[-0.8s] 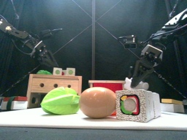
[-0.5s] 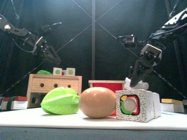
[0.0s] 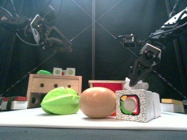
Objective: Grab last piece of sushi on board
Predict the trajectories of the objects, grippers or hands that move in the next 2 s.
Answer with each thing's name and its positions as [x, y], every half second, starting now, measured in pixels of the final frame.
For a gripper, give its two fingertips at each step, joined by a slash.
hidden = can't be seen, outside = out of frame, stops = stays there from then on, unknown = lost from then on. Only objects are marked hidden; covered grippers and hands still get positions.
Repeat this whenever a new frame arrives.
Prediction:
left gripper: [72, 44]/[71, 51] [87, 67]/[86, 73] [105, 80]/[101, 87] [103, 88]/[98, 94] [101, 96]/[95, 100]

